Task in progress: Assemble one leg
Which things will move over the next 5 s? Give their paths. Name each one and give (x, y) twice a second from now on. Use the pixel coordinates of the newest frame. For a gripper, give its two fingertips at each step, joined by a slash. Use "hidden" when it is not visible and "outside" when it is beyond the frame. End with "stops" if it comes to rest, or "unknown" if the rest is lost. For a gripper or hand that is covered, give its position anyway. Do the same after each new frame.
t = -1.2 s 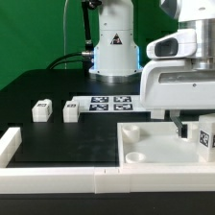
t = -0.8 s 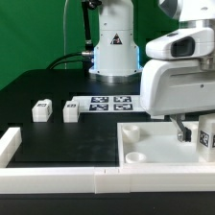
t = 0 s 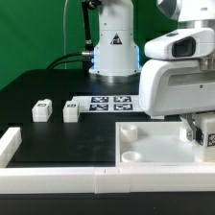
white table leg with tags: (207, 138) (208, 138) (209, 138) (209, 138) (209, 138) (209, 138) (208, 138) (207, 138) (199, 138) (180, 136) (178, 136)
white square tabletop: (164, 147) (166, 147) (167, 147) (167, 147) (167, 147) (166, 147) (166, 147) (165, 147) (161, 145) (152, 141) (150, 142)
gripper: (199, 139)/outside (200, 136)/outside (207, 138)/outside (204, 136)/outside (191, 136)/outside (187, 140)/outside (187, 141)/outside (198, 141)/outside (189, 139)/(207, 142) (171, 136)/(186, 141) (163, 133)/(199, 145)

